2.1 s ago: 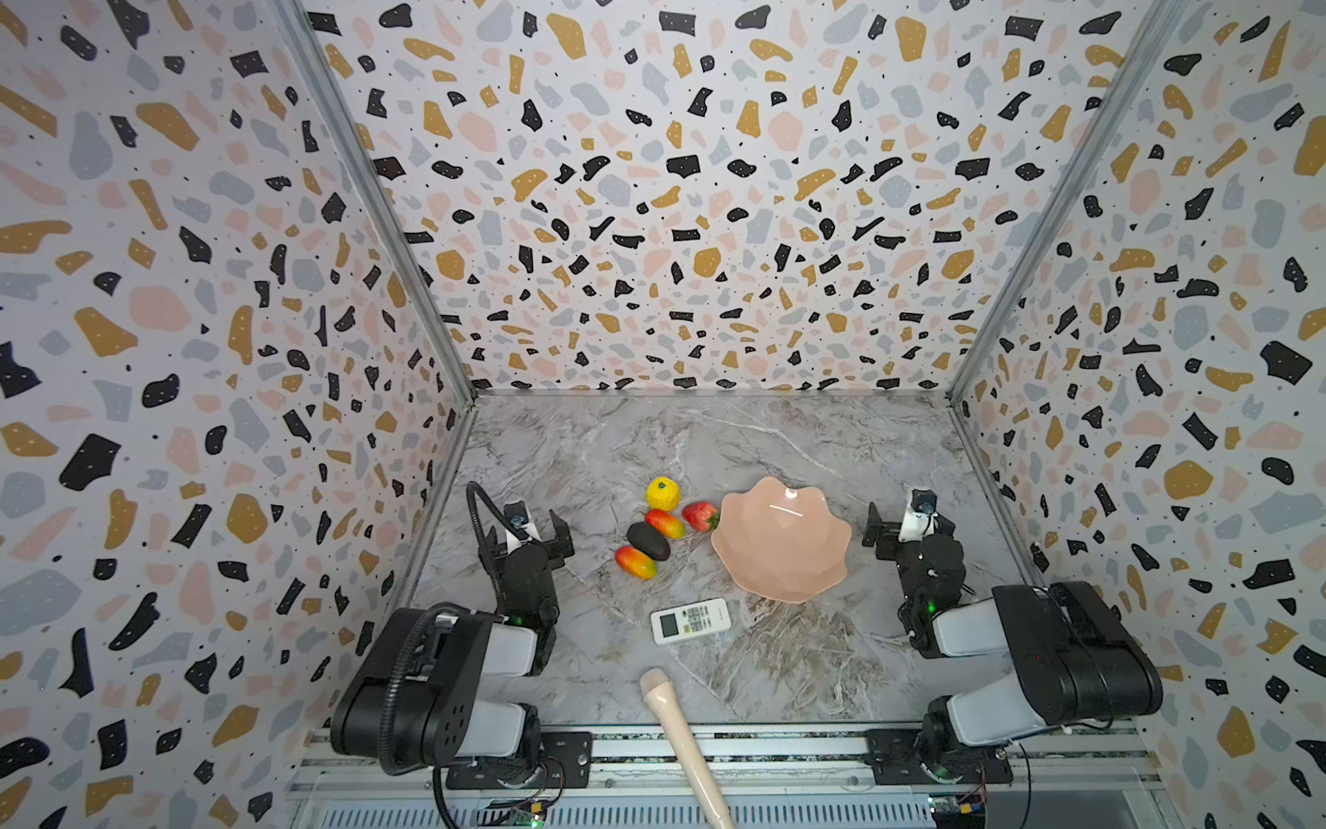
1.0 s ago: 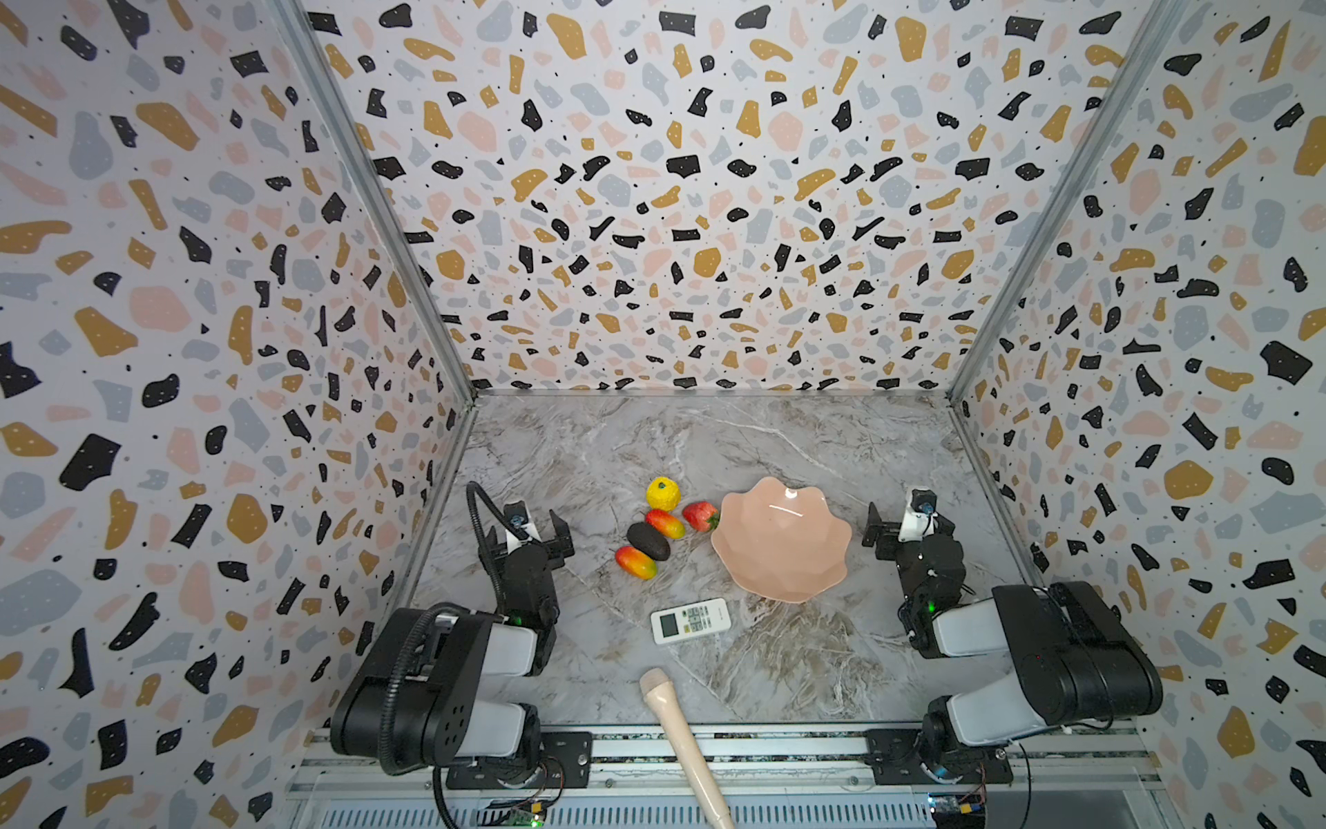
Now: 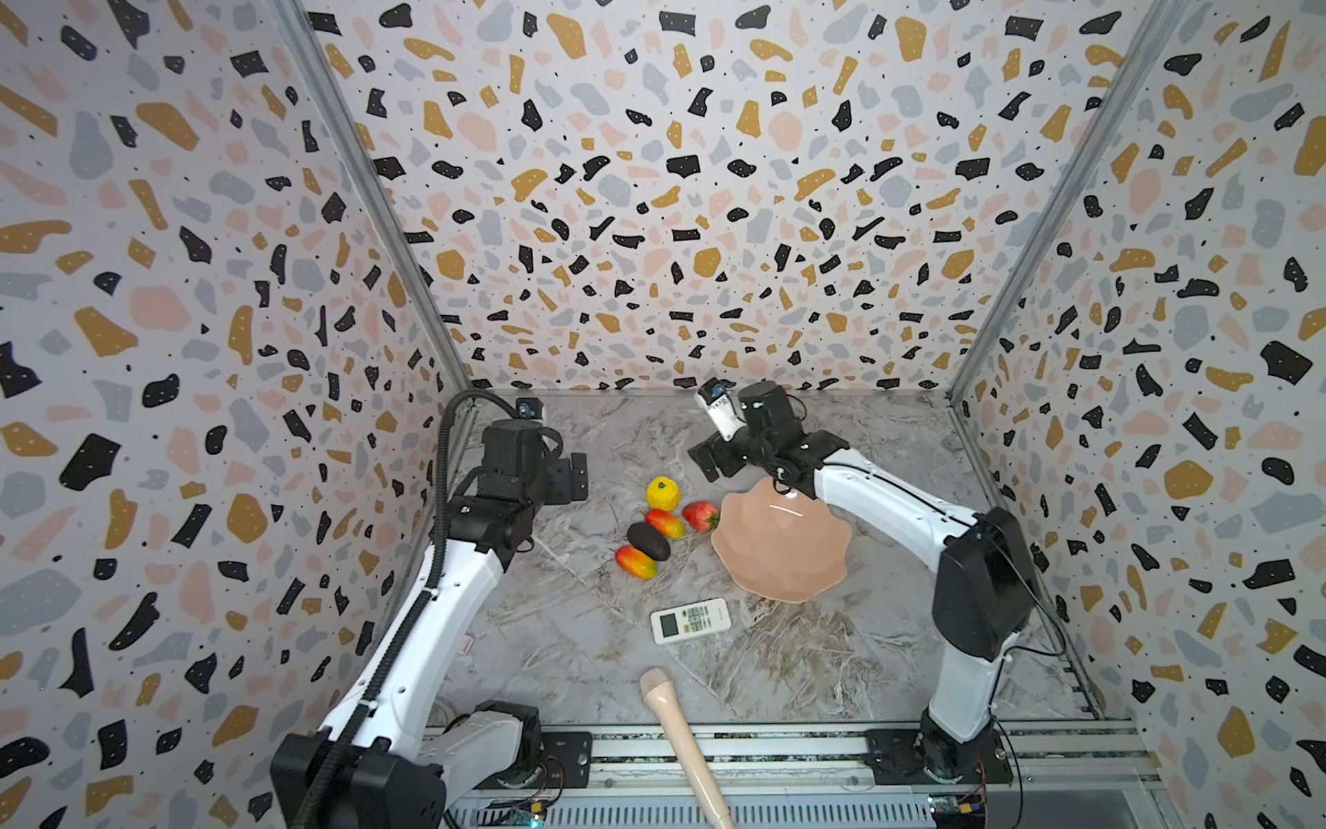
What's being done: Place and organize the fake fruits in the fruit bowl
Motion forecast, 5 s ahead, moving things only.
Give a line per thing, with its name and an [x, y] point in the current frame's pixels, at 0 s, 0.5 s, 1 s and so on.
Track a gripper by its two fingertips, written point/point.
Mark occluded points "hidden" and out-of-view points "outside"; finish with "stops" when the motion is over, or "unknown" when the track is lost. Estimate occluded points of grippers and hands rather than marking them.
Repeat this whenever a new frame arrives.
left gripper: [574, 466]/[580, 460] [580, 490]/[587, 479] [587, 513]/[593, 498] stops
right gripper: [696, 464]/[725, 444] [675, 479]/[703, 461] [653, 494]/[680, 479] [659, 491]/[684, 475] [672, 482]/[696, 466] [705, 501]/[728, 483] [752, 538]/[773, 519] [770, 553]/[790, 533] [769, 554]/[790, 533] [767, 555]/[792, 533] [747, 545]/[781, 519]

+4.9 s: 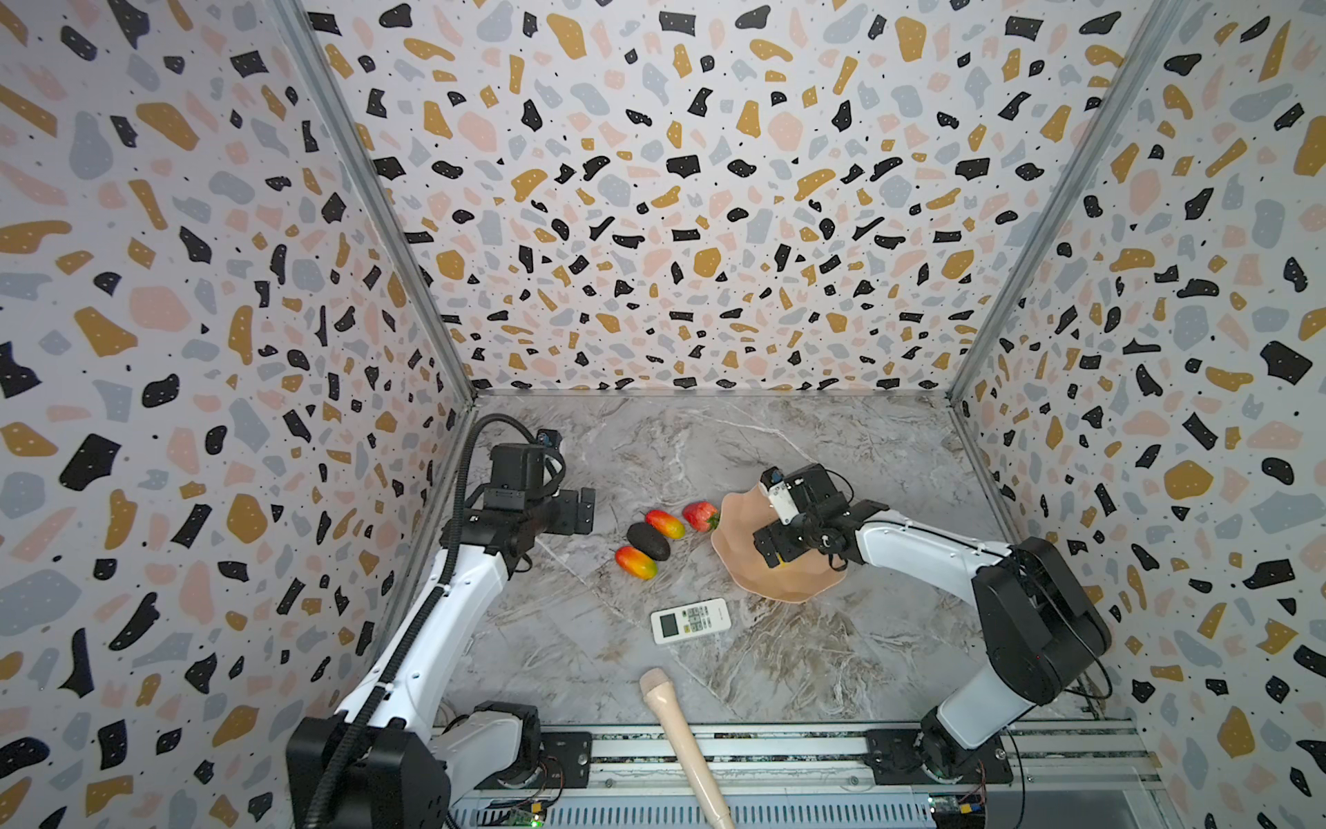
red strawberry: [702, 514] [702, 514] [702, 514] [702, 514] [702, 514] [702, 514] [702, 512] [704, 501] [725, 470] hidden hidden
right gripper: [760, 555]/[796, 528] [694, 502]/[723, 481] [687, 516]/[716, 499] [686, 520]/[715, 506] [687, 520]/[715, 507] [689, 522]/[713, 508] [689, 518]/[712, 505] [691, 508]/[714, 493] [733, 491]/[749, 470] [796, 527]/[811, 509] [803, 533]/[815, 515]

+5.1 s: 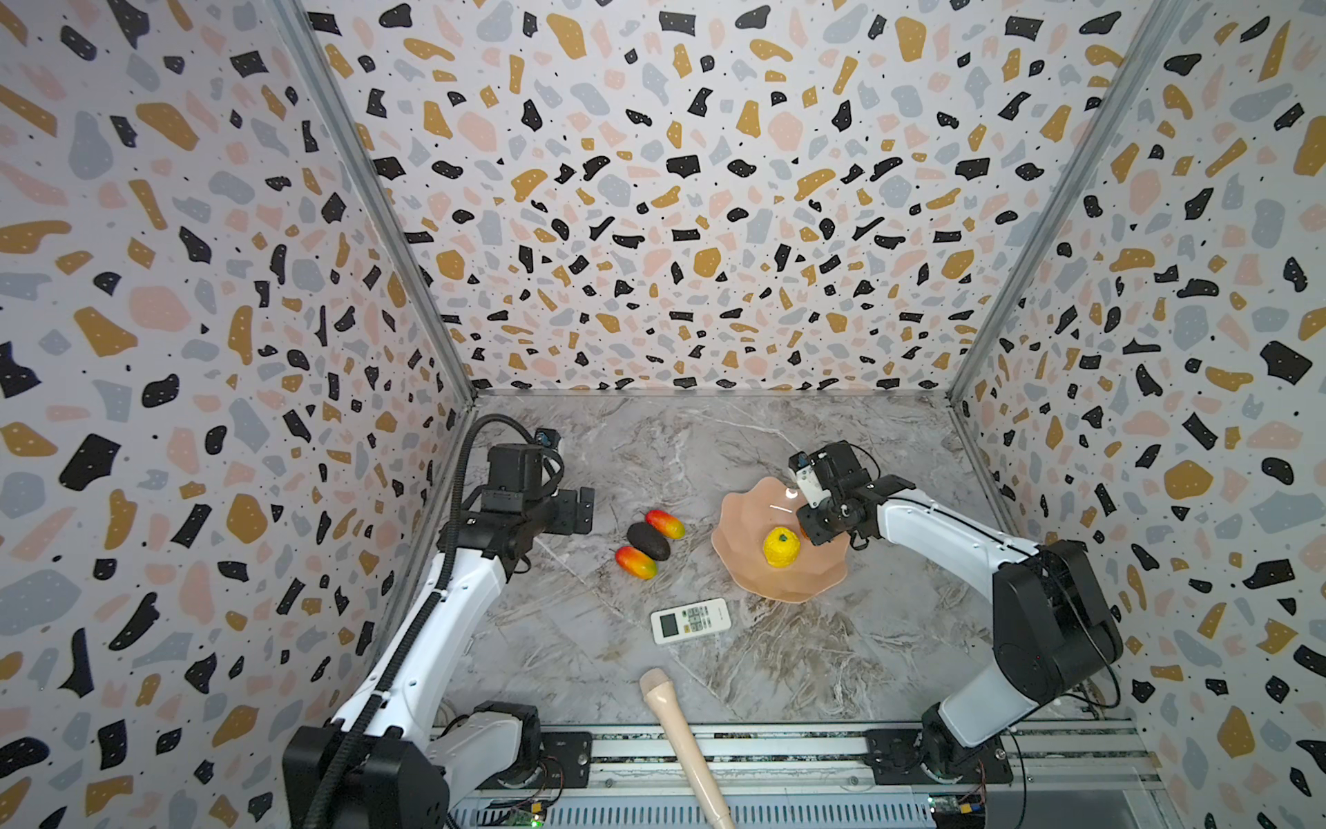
red-yellow mango: [665, 522] [665, 522] [665, 522] [665, 522] [665, 522] [665, 520] [684, 508] [730, 504] [744, 547] stops
right gripper: [804, 535]/[816, 516] [800, 537]/[816, 512] [709, 525]/[729, 497] [669, 524]/[689, 499] [662, 529]/[678, 508] [663, 528]/[675, 512] [683, 518]/[697, 501] [730, 517]/[746, 498] [743, 556]/[759, 536] [741, 559]/[760, 535] [710, 552]/[731, 524]

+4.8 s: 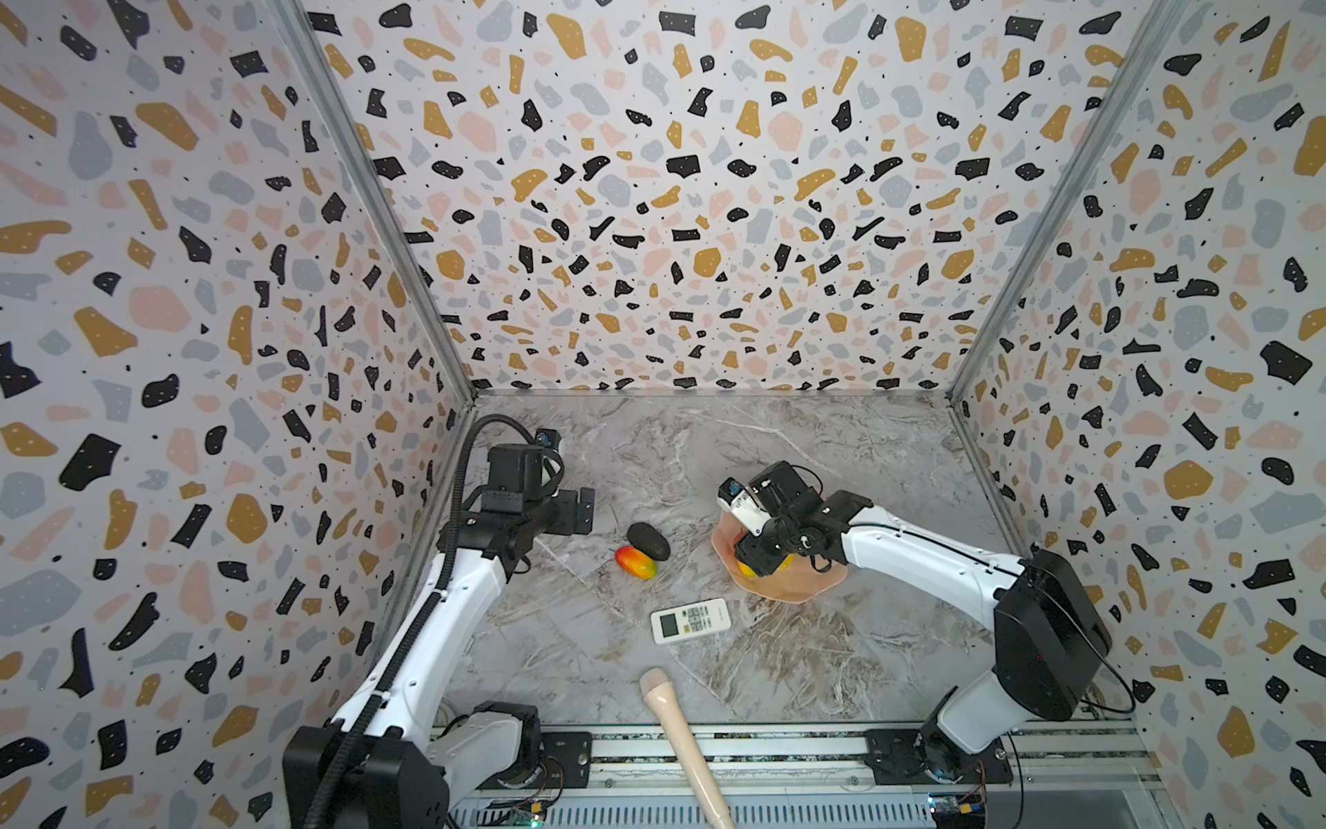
dark avocado: [649, 541] [649, 541] [649, 541] [649, 541] [658, 529] [725, 510] [781, 507] [774, 507] [768, 509] [767, 514] [768, 526]
right gripper: [740, 558]/[760, 533] [667, 543]/[687, 511] [646, 545]/[666, 519] [639, 548]/[659, 527] [650, 538]/[668, 518] [719, 521]/[737, 501] [775, 518]/[792, 497] [767, 517]/[785, 497] [761, 519]/[780, 501] stops

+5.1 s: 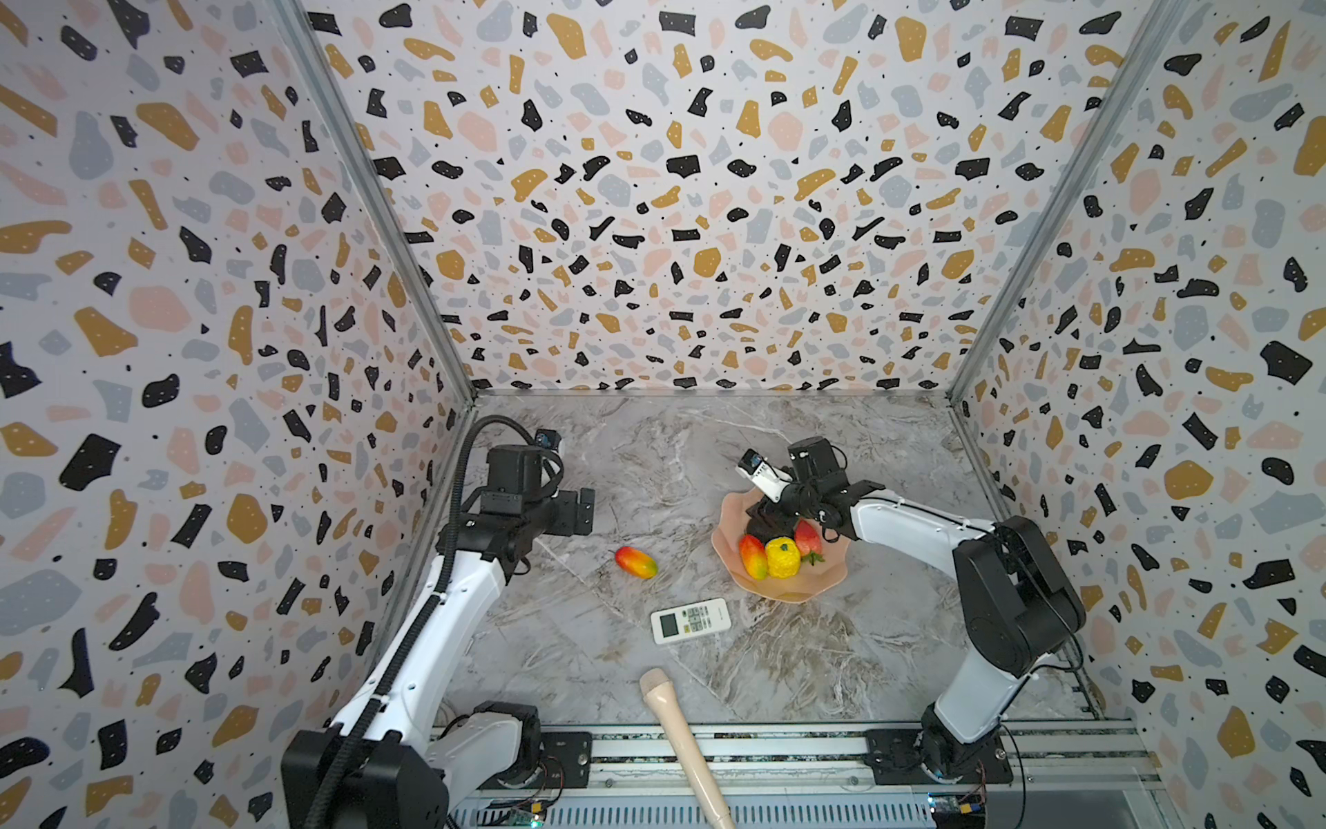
red-yellow mango: [634, 562] [634, 562] [634, 562] [634, 562] [634, 562] [683, 554] [774, 555] [794, 568] [796, 580] stops
left gripper: [584, 516]/[590, 497] [584, 516]/[590, 497] [584, 516]/[590, 497] [584, 516]/[590, 497] [584, 516]/[590, 497] [584, 516]/[590, 497] [584, 516]/[590, 497] [584, 516]/[590, 497] [580, 511]/[588, 493] [544, 495]/[571, 481] [504, 515]/[559, 502]
right gripper: [752, 522]/[783, 499] [704, 520]/[738, 495] [640, 560]/[663, 528] [625, 573]/[645, 548] [629, 572]/[644, 553] [681, 566]/[694, 545] [776, 571]/[787, 545] [798, 583]/[808, 555] [806, 583]/[819, 553] [851, 530]/[888, 507] [874, 512]/[933, 516]

